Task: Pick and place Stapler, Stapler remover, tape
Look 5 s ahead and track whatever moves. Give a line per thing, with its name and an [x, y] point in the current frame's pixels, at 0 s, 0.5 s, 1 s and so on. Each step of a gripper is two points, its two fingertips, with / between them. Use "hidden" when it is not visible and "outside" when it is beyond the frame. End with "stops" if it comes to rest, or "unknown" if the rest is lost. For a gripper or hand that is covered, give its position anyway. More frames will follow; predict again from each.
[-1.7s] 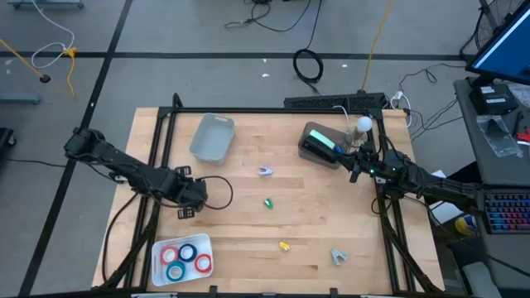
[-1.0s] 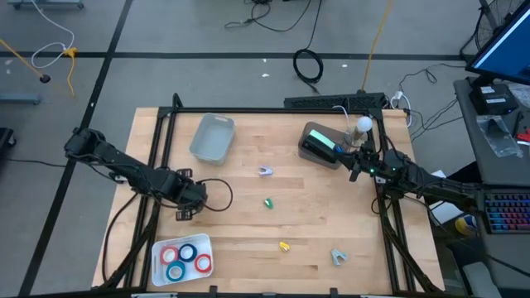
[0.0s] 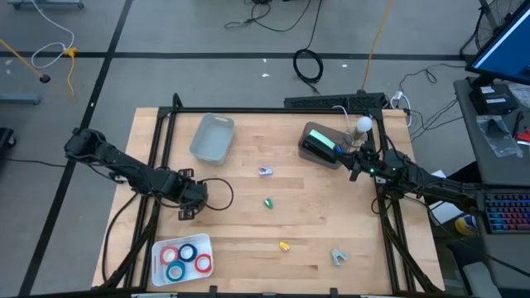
robot's left gripper: [193, 192]/[193, 201] [191, 195]/[192, 204] [193, 194]/[195, 203] [193, 194]/[194, 203] [191, 195]/[192, 204] [191, 196]/[192, 203] [192, 201]/[192, 203] [201, 197]/[201, 199] [207, 196]/[207, 196] [212, 194]/[212, 195] [214, 189]/[214, 190]
robot's right gripper: [334, 154]/[334, 154] [334, 154]/[334, 154] [334, 154]/[334, 154] [334, 154]/[334, 154] [334, 155]/[334, 154] [334, 155]/[334, 154] [334, 154]/[334, 154] [336, 150]/[336, 150] [334, 155]/[334, 155] [338, 166]/[338, 165] [356, 187]/[356, 187]

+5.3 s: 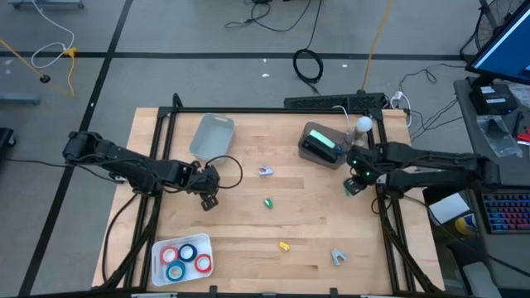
green staple remover: [347, 188] [347, 188] hidden hidden [346, 185] [336, 196] [339, 199] hidden hidden hidden hidden
robot's right gripper: [355, 188]/[357, 187] [347, 190]/[355, 188] [347, 192]/[354, 190] [352, 194]/[357, 191] [352, 194]/[352, 194] [338, 201]/[338, 201] [340, 213]/[340, 213] [372, 190]/[372, 190] [376, 186]/[376, 185] [368, 191]/[368, 191] [359, 197]/[359, 197]

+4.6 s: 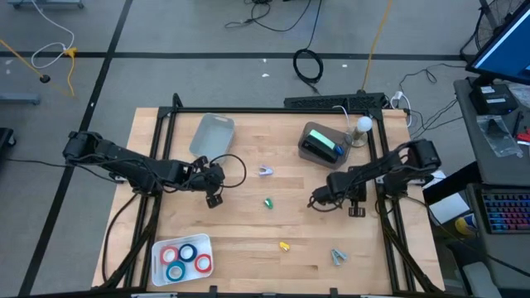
robot's right gripper: [366, 193]/[366, 193] [356, 198]/[356, 198] [353, 201]/[353, 200] [354, 201]/[353, 198] [357, 194]/[356, 190] [348, 193]/[347, 189] [343, 199]/[341, 192] [347, 203]/[343, 191] [347, 205]/[343, 192] stops

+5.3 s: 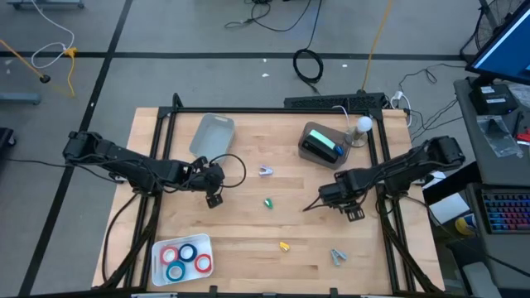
robot's right gripper: [350, 206]/[346, 195] [350, 204]/[348, 197] [348, 202]/[347, 199] [332, 184]/[332, 181] [316, 151]/[317, 148] [311, 150]/[312, 147] [309, 153]/[309, 150] [309, 155]/[310, 150] [307, 153]/[309, 146] [310, 148]/[312, 141] [317, 150]/[319, 144]

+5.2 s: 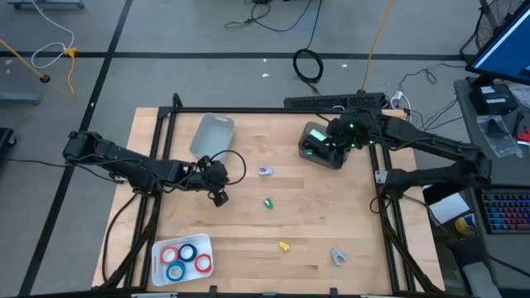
robot's left gripper: [229, 179]/[230, 181] [234, 178]/[234, 180] [237, 178]/[237, 180] [239, 178]/[240, 179] [245, 183]/[245, 184] [250, 184]/[250, 186] [254, 202]/[254, 205] [258, 208]/[257, 210] [263, 201]/[260, 210] [271, 195]/[266, 205] [272, 198]/[267, 207]
robot's right gripper: [320, 150]/[322, 144] [324, 150]/[327, 145] [328, 155]/[330, 149] [333, 166]/[334, 160] [332, 170]/[333, 165] stops

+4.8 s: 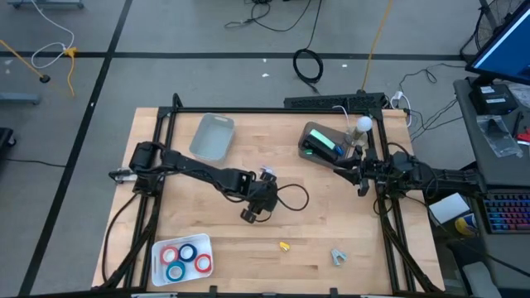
robot's left gripper: [272, 197]/[267, 206] [272, 197]/[267, 206] [272, 196]/[267, 204] [271, 199]/[266, 207] [270, 196]/[264, 205] [268, 196]/[263, 204] [266, 200]/[264, 204] [270, 200]/[268, 203] [286, 196]/[285, 199] [307, 182]/[306, 186] [311, 179]/[311, 183]
robot's right gripper: [334, 170]/[333, 164] [334, 170]/[333, 165] [334, 170]/[333, 165] [334, 170]/[333, 164] [334, 170]/[333, 164] [334, 170]/[333, 164] [334, 170]/[333, 164] [334, 170]/[333, 164] [335, 168]/[334, 163] [329, 171]/[329, 166] [322, 170]/[322, 164]

